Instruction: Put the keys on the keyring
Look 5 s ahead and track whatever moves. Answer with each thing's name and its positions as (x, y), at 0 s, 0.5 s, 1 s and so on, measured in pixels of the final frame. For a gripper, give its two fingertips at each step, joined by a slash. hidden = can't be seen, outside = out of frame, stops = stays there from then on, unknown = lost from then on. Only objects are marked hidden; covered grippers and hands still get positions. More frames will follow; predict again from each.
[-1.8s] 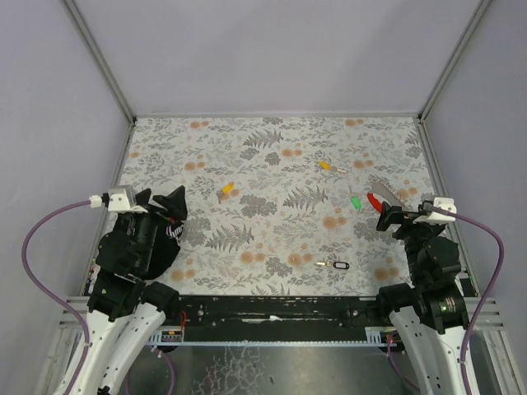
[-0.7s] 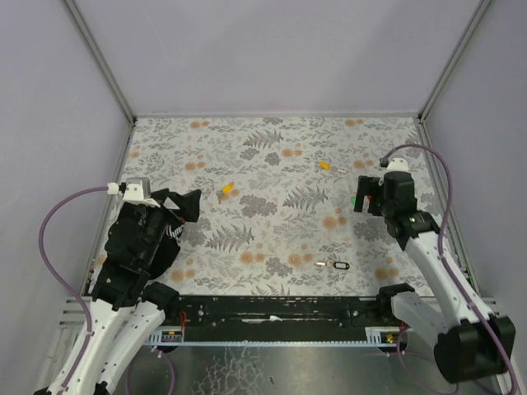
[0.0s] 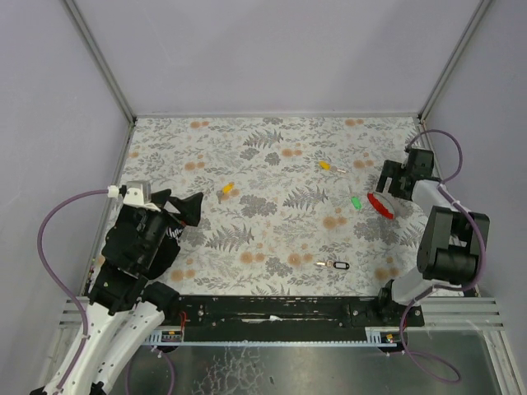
grey keyring holder with red handle: (385, 202) (385, 203) (385, 204) (383, 206) (380, 208) (380, 208) (380, 208) (381, 207) (385, 204) (386, 199) (343, 187)
robot's left gripper: (174, 189)/(204, 193) (176, 190)/(206, 194) (177, 190)/(207, 196) (179, 191)/(208, 197) (180, 192)/(209, 198) (181, 193)/(210, 200) (182, 194)/(211, 201) (183, 194)/(211, 202) (184, 194)/(212, 203) (190, 194)/(218, 203) (207, 196)/(233, 200)
robot's right gripper: (380, 189)/(405, 195) (377, 191)/(402, 194) (378, 194)/(401, 198) (384, 207)/(399, 211) (383, 214)/(396, 219) (390, 213)/(402, 218) (393, 221)/(399, 223) (391, 220)/(399, 223) (397, 219)/(397, 219) (395, 209)/(396, 209) (354, 185)/(355, 185)

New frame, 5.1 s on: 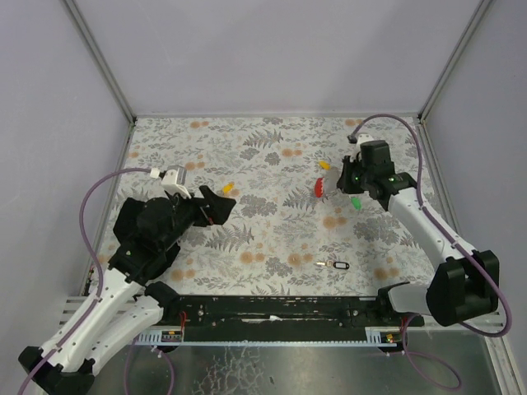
grey keyring holder with red handle: (328, 183) (271, 197) (260, 206) (255, 206) (254, 203) (254, 195) (251, 197) (249, 214) (251, 221) stops
robot's left gripper: (212, 201)/(236, 201) (232, 227)/(248, 217) (240, 226)/(246, 211) (246, 218)/(247, 206) (247, 209)/(247, 207) (249, 196)/(249, 195) (247, 193)/(247, 193) (246, 211)/(247, 211) (249, 218)/(250, 219) stops
robot's right gripper: (339, 184)/(339, 184) (286, 197)/(286, 197) (275, 207)/(275, 207) (271, 206)/(271, 206) (272, 215)/(272, 215) (270, 227)/(277, 221) (285, 223)/(294, 212) (288, 215)/(297, 203) (277, 217)/(283, 205) (274, 216)/(278, 205) (274, 212)/(277, 207)

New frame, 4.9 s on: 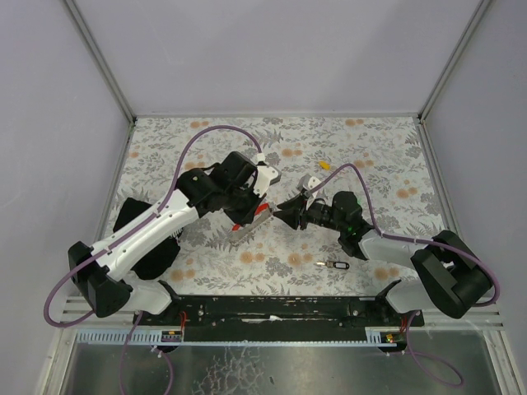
grey keyring holder with red handle: (251, 222) (251, 222) (251, 224) (251, 225) (254, 229) (260, 239) (263, 242) (259, 242) (256, 243) stops
robot's left gripper: (251, 220)/(252, 220) (251, 220)/(252, 220) (252, 221)/(252, 221) (250, 222)/(251, 222) (250, 225)/(250, 226) (257, 240)/(260, 242) (245, 231)/(258, 234) (251, 217)/(258, 222) (264, 216)/(267, 221) (269, 219)/(270, 220) (269, 223)/(269, 223)
robot's right gripper: (274, 213)/(277, 206) (276, 213)/(278, 209) (275, 213)/(277, 208) (273, 215)/(273, 213) (275, 216)/(275, 216) (280, 221)/(280, 221) (279, 222)/(279, 222) (273, 220)/(273, 220) stops

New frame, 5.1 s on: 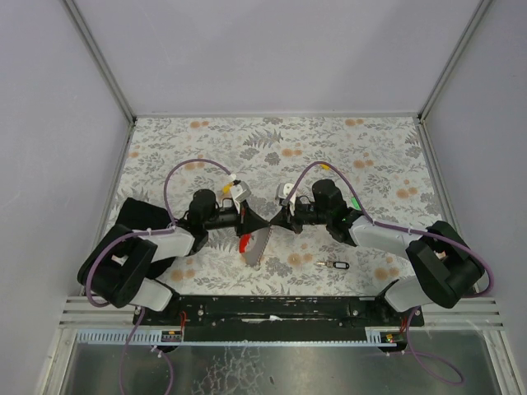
robot's left gripper: (268, 222)/(268, 222) (267, 216)/(273, 227) (264, 208)/(272, 230) (269, 215)/(270, 227) (270, 222)/(270, 227) stops
robot's right gripper: (270, 222)/(270, 222) (271, 223)/(271, 223) (273, 225)/(273, 225) (273, 227)/(273, 227) (273, 227)/(273, 227) (272, 227)/(272, 227) (275, 231)/(277, 219) (280, 232)/(287, 210) (274, 229)/(277, 212) (273, 228)/(275, 219) (272, 226)/(273, 221)

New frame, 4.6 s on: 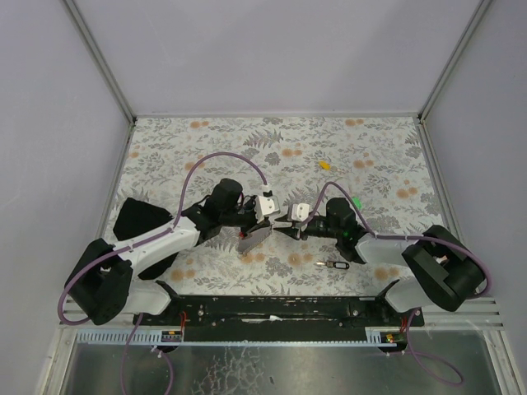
robot's right gripper: (273, 228)/(274, 221) (272, 225)/(273, 221) (272, 225)/(272, 225) (272, 225)/(272, 225) (271, 225)/(271, 225) (271, 226)/(271, 226) (270, 226)/(270, 226) (270, 227)/(270, 227) (274, 224)/(275, 216) (298, 224)/(308, 217) (328, 254)/(339, 253)

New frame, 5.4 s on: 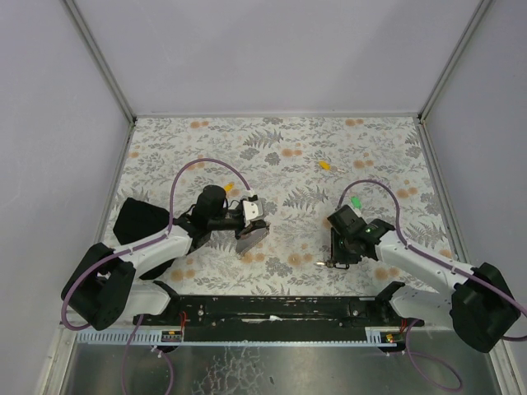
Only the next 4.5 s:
key with black tag: (333, 264) (332, 264) (327, 262) (323, 258) (323, 258) (324, 255) (326, 251) (325, 251) (310, 252) (297, 254)
robot's right gripper: (332, 261)/(339, 262) (331, 263)/(336, 263) (321, 254)/(321, 254) (317, 247)/(321, 246) (317, 251)/(320, 251) (321, 246)/(321, 246) (314, 240)/(326, 238) (317, 252)/(335, 251) (303, 254)/(319, 253) (292, 259)/(306, 254)

